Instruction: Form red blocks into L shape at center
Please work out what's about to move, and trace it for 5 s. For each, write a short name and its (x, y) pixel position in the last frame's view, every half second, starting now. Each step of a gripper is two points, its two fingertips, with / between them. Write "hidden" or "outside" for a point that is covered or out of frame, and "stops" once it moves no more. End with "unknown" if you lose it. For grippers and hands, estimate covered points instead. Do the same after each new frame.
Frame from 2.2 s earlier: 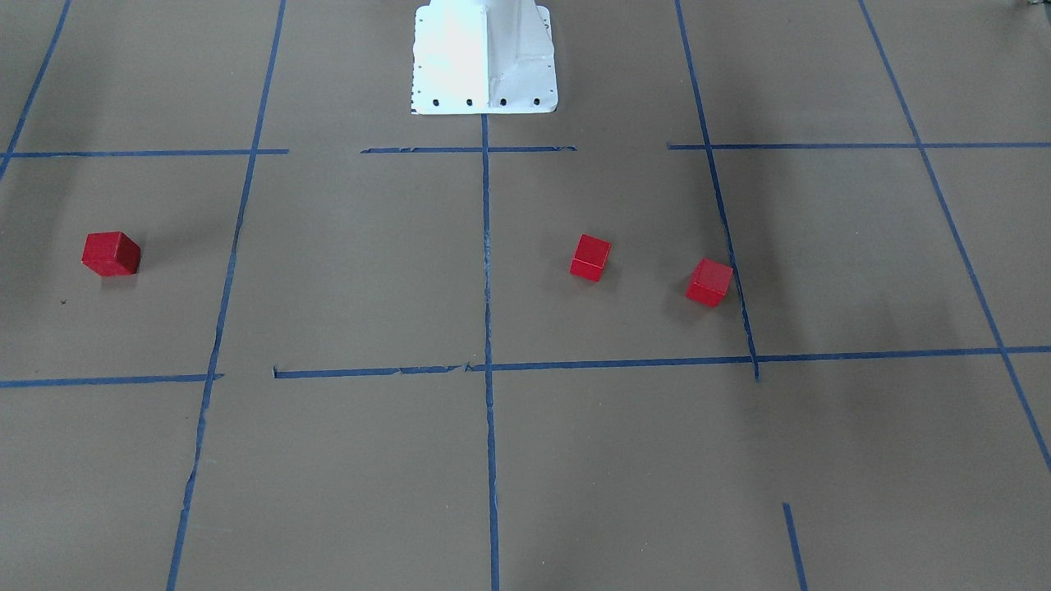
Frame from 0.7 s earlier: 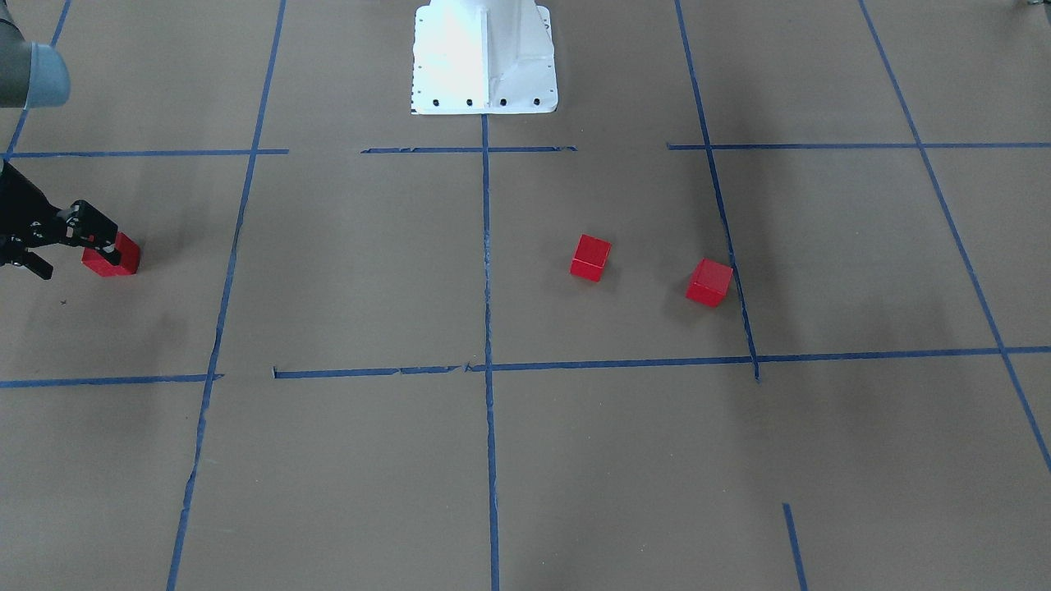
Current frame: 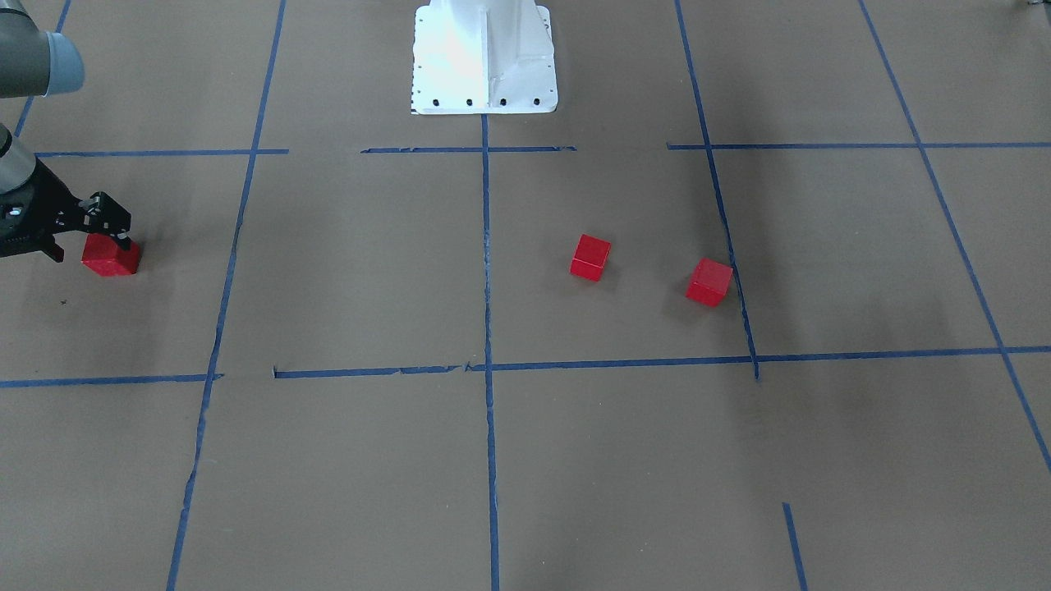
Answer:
red block: (112, 253) (112, 253) (125, 253) (170, 252) (273, 248) (413, 242) (477, 240) (483, 242) stops
robot's right gripper: (131, 248)/(69, 260) (140, 246)/(80, 257) (136, 251)/(102, 258) (171, 240)/(135, 250) (329, 233)/(293, 242) (467, 233)/(433, 237) (502, 230)/(471, 232) (511, 239)/(480, 241) (515, 239)/(475, 241) (519, 232)/(463, 234) (473, 264)/(410, 270)

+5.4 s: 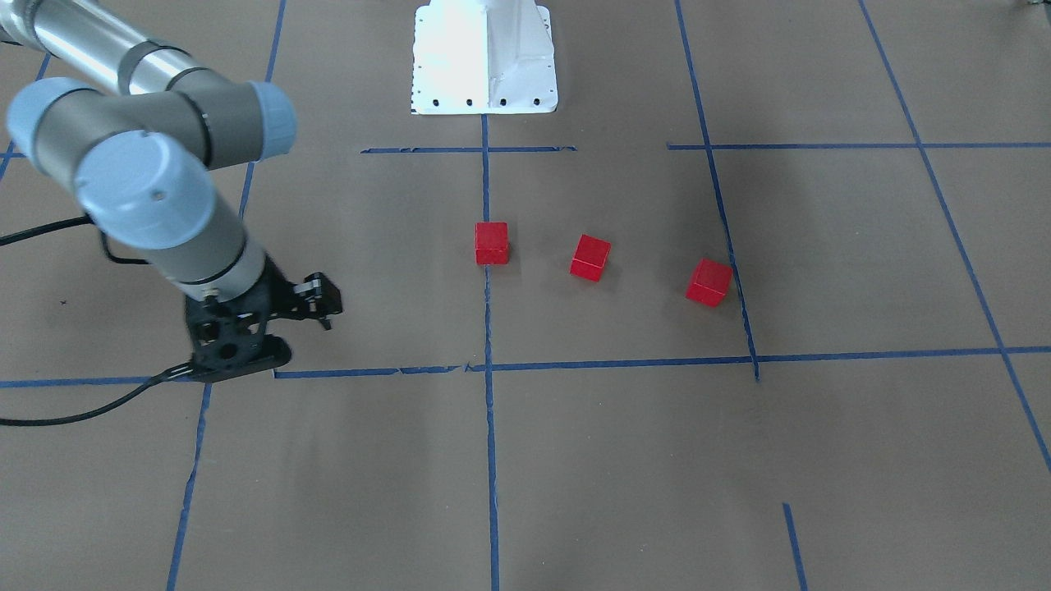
red block: (590, 258) (590, 258) (590, 258) (590, 258) (590, 258) (590, 258) (590, 259) (590, 260) (582, 264) (547, 280) hidden
robot's left gripper: outside outside/(1003, 200) (905, 246)/(845, 215) (729, 259)/(670, 235) (639, 267)/(581, 249) (627, 262)/(572, 246) (621, 261)/(567, 247) (610, 270)/(561, 257) (604, 277)/(573, 271) (570, 289)/(536, 287) (524, 301)/(490, 302)
robot's right gripper: (327, 321)/(257, 339) (95, 310)/(15, 340) outside outside stops

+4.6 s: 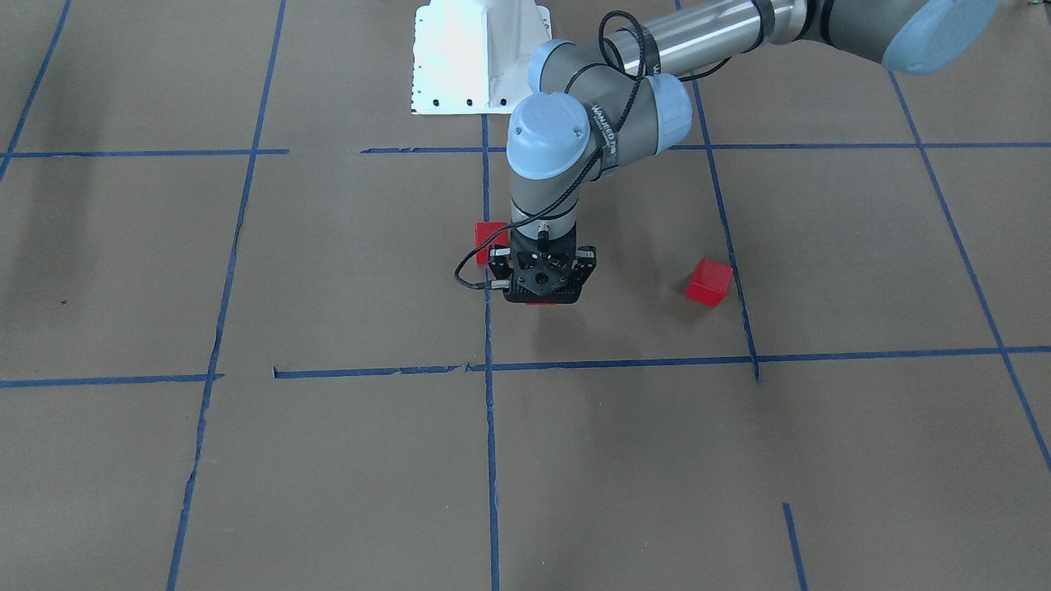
red block: (542, 282) hidden hidden hidden hidden hidden hidden hidden hidden hidden (493, 269)
robot's left gripper: (561, 293)/(526, 292) (520, 300)/(486, 300) (510, 288)/(477, 288) (508, 283)/(476, 283) (507, 279)/(475, 279) (507, 279)/(475, 279) (515, 278)/(471, 278) (519, 276)/(463, 275) (526, 275)/(464, 272) (625, 288)/(564, 279) (706, 296)/(647, 280)

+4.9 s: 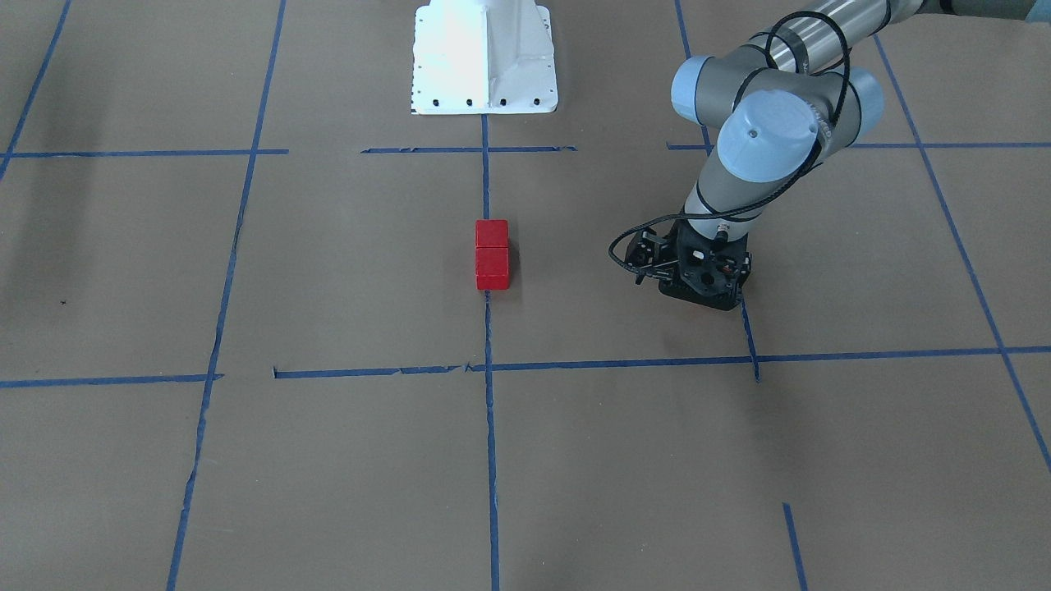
red block: hidden hidden (709, 282) (709, 282) (709, 282) (699, 280) (681, 277) (654, 267) (619, 252) (574, 253) (535, 256)
robot's left gripper: (697, 296)/(638, 280) (732, 296)/(674, 281) (742, 293)/(684, 279) (740, 291)/(683, 277) (730, 286)/(675, 272) (725, 287)/(674, 274) (705, 287)/(671, 280) (671, 257)/(638, 269) (629, 243)/(612, 269) (567, 247)/(563, 278) (538, 245)/(534, 275)

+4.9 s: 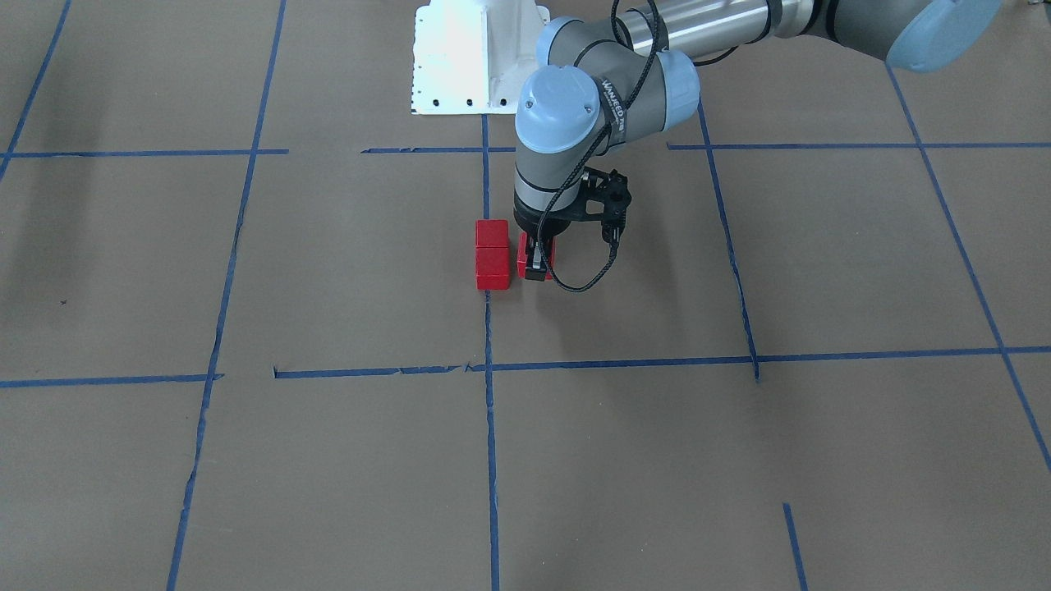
robot's left gripper: (539, 245)/(536, 276) (532, 242)/(527, 272) (531, 247)/(529, 277) (533, 250)/(532, 280) (531, 251)/(529, 280) (529, 256)/(526, 285) (528, 259)/(525, 288) (532, 253)/(525, 291) (537, 240)/(523, 287) (561, 214)/(542, 262) (667, 219)/(626, 250)

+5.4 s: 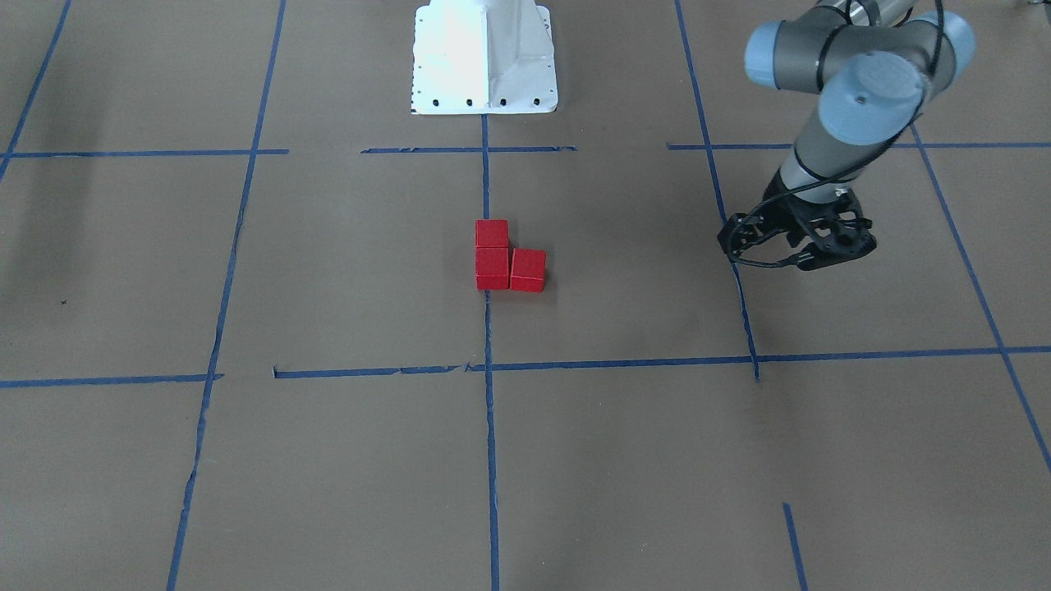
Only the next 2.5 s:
robot's left gripper: (789, 244)/(734, 257) (970, 255)/(904, 248) outside/(1033, 205) outside outside outside

